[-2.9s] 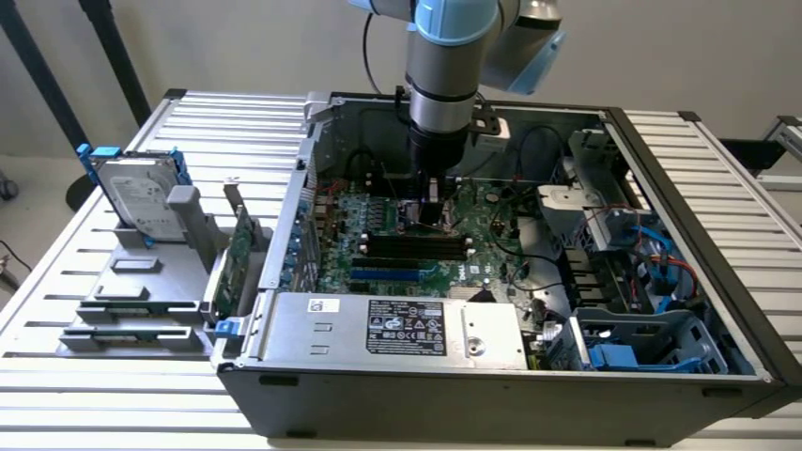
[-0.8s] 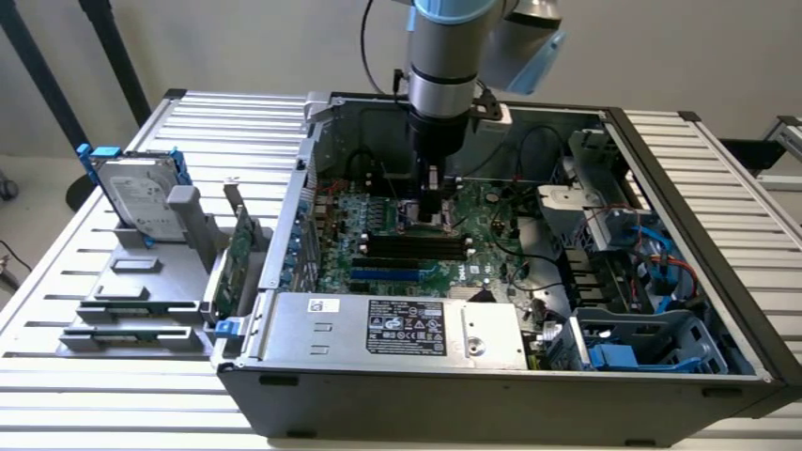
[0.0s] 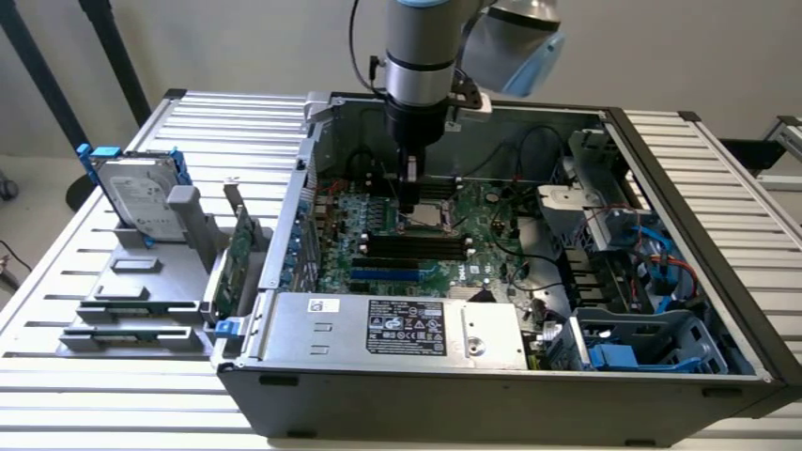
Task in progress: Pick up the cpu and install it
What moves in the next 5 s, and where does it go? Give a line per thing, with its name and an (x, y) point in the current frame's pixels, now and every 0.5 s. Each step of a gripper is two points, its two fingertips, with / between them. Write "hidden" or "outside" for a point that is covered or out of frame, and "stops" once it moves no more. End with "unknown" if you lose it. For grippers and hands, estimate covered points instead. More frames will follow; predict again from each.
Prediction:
gripper: (408, 213)/(407, 190) (395, 207)/(395, 193) (392, 202)/(393, 199) (392, 200)/(392, 200) (392, 200)/(392, 200) (392, 200)/(392, 200) (394, 200)/(394, 200) (406, 200)/(406, 200) (420, 198)/(420, 198) (437, 195)/(437, 195) (453, 191)/(453, 191)

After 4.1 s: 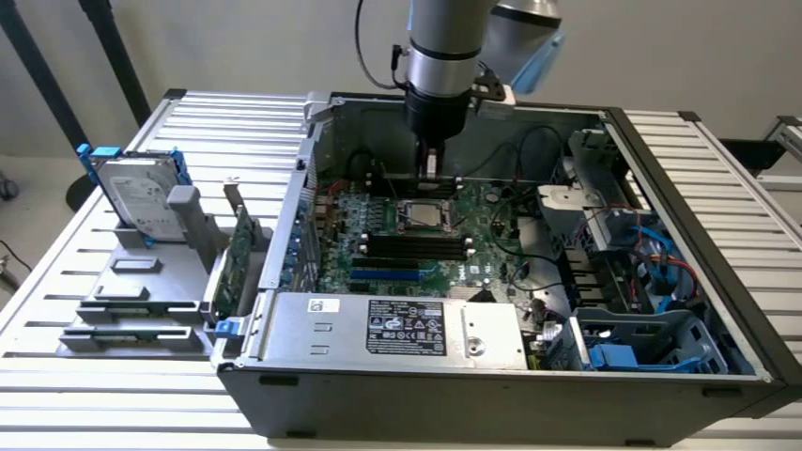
gripper: (424, 198)/(424, 197) (440, 194)/(440, 194) (457, 191)/(457, 190) (473, 187)/(473, 187) (487, 186)/(487, 186) (493, 187)/(493, 187) (493, 192)/(493, 191) (492, 197)/(492, 196) (491, 199)/(491, 199) (484, 198)/(484, 198) (477, 197)/(477, 197)

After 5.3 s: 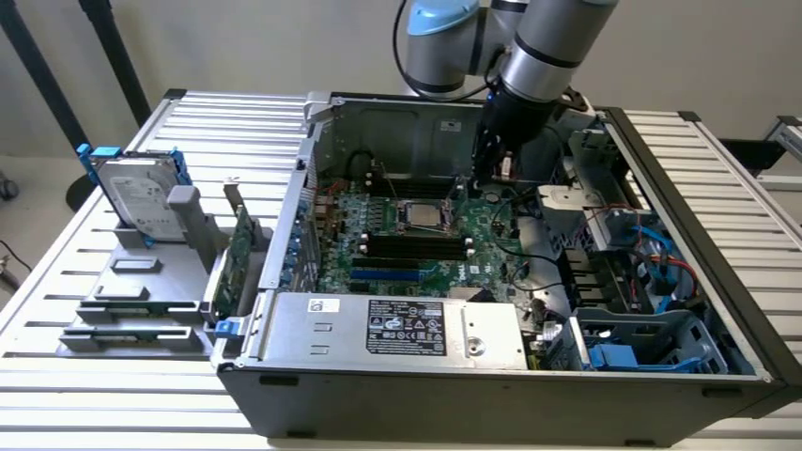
metal CPU socket cover: (456, 202) (452, 201) (448, 201) (442, 204) (434, 209) (426, 214) stops
gripper: (474, 197)/(474, 197) (467, 196)/(467, 196) (460, 195)/(460, 195) (453, 194)/(452, 194) (445, 193)/(445, 193) (436, 193)/(436, 193) (426, 193)/(426, 193) (416, 194)/(416, 194) (400, 195)/(400, 195) (385, 196)/(385, 195) (382, 196)/(382, 195)

